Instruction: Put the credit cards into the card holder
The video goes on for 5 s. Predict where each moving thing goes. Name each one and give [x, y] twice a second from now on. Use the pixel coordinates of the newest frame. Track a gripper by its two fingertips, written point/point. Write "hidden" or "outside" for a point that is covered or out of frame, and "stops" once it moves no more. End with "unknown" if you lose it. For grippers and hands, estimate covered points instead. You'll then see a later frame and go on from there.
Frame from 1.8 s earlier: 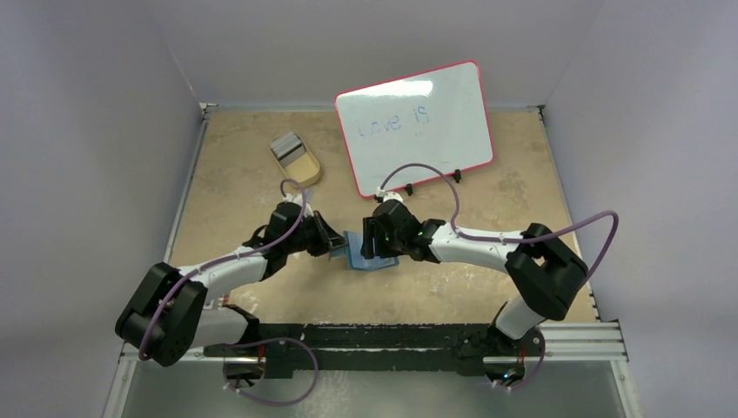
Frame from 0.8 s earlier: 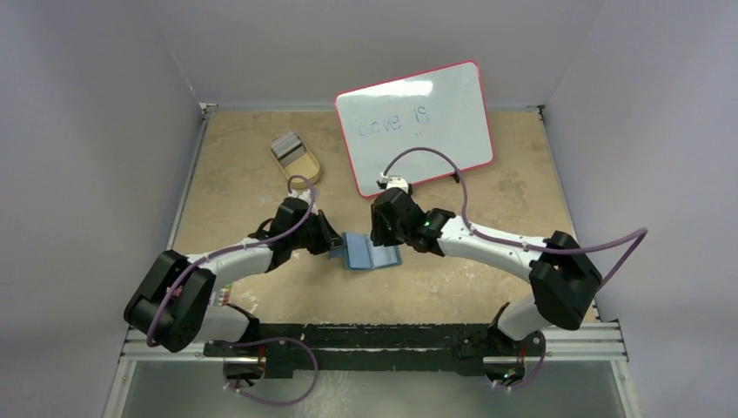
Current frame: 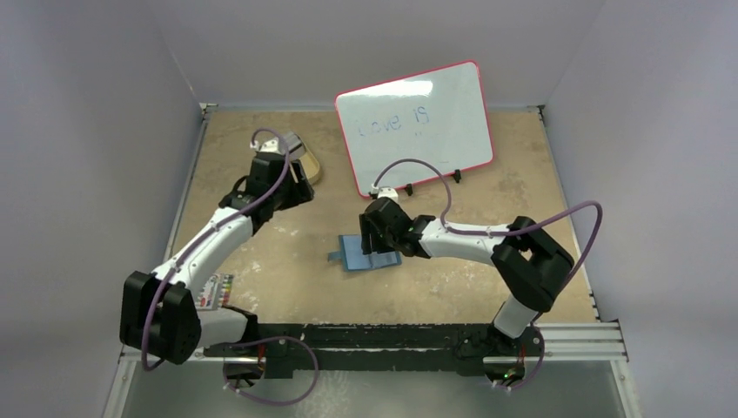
silver credit card with black stripe: [286, 146] hidden hidden hidden hidden hidden hidden hidden hidden [340, 161] [348, 174]
robot's left gripper: [291, 197]/[312, 191] [275, 163]/[297, 162] [272, 158]/[292, 170] [273, 150]/[292, 164] [272, 144]/[287, 155] [276, 147]/[284, 153] [278, 145]/[284, 150] [289, 150]/[290, 151] [301, 143]/[302, 144] [337, 168]/[337, 168] [342, 182]/[342, 182]
robot's right gripper: [363, 246]/[382, 243] [363, 245]/[382, 241] [362, 238]/[381, 234] [369, 237]/[389, 233] [376, 232]/[396, 229] [375, 235]/[396, 232] [375, 234]/[395, 231] [374, 234]/[394, 231] [374, 215]/[393, 213] [370, 185]/[382, 184] [361, 175]/[367, 175]

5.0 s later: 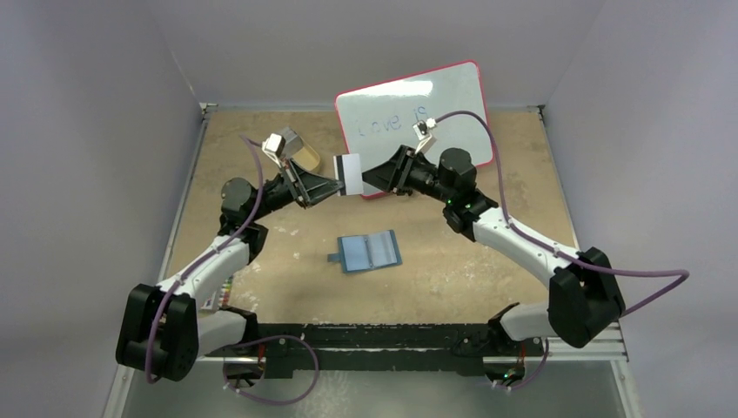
silver credit card with black stripe: [348, 174] [350, 182] [351, 186] [353, 194] [361, 214] [370, 233] [374, 244] stops
robot's left gripper: [343, 183]/[343, 183] [344, 192]/[344, 192] [346, 193]/[346, 193] [346, 203]/[347, 201] [327, 216]/[336, 212] [322, 247]/[337, 242] [323, 253]/[337, 248] [330, 253]/[331, 253] stops
robot's right gripper: [360, 175]/[366, 175] [363, 174]/[369, 175] [360, 177]/[364, 177] [359, 183]/[359, 183] [368, 204]/[368, 204] [376, 223]/[376, 223] [377, 232]/[377, 232] stops

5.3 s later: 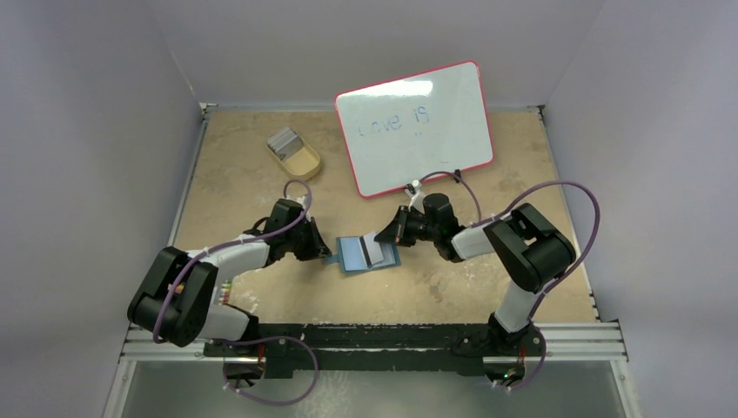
robot's right gripper: [374, 238]/[374, 238] [371, 241]/[371, 241] [370, 243]/[370, 243] [374, 245]/[374, 245] [377, 242]/[377, 242] [380, 241]/[380, 241] [377, 240]/[381, 241] [369, 244]/[380, 245] [362, 247]/[372, 248] [362, 250]/[368, 251] [366, 242]/[378, 241]

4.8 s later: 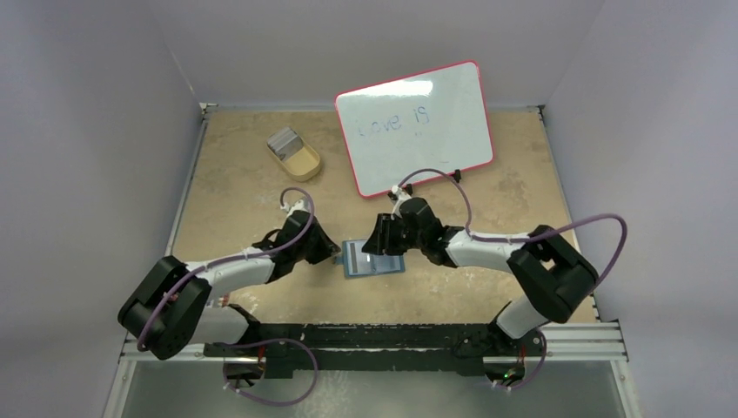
robot's right gripper: [363, 248]/[372, 248] [379, 241]/[397, 242] [382, 251]/[403, 254] [380, 249]/[399, 254] [374, 245]/[392, 249] [365, 240]/[379, 242] [361, 239]/[373, 241] [363, 242]/[374, 243] [357, 245]/[368, 246] stops

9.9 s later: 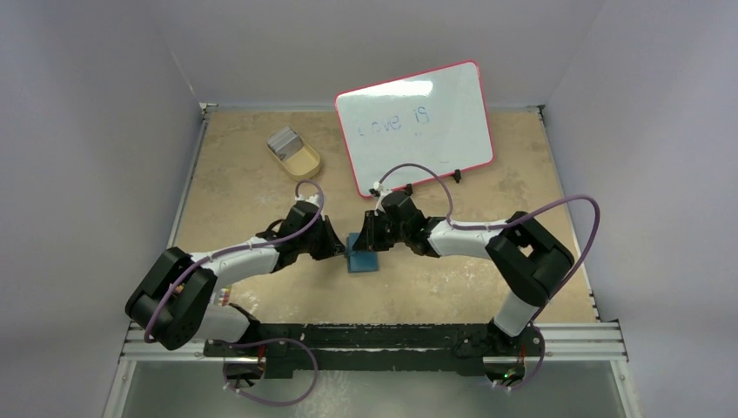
robot's left gripper: [346, 250]/[347, 249] [344, 246]/[347, 245] [347, 235]/[352, 233] [346, 240]/[350, 238] [345, 240]/[349, 238] [345, 240]/[349, 239] [349, 233]/[353, 232] [355, 240]/[357, 240] [358, 244]/[359, 243] [358, 241]/[360, 241] [360, 237]/[361, 237]
robot's right gripper: [354, 247]/[356, 247] [354, 248]/[354, 248] [355, 247]/[355, 247] [358, 247]/[358, 247] [360, 247]/[360, 247] [362, 247]/[362, 247] [362, 246]/[362, 246] [364, 243]/[364, 243] stops

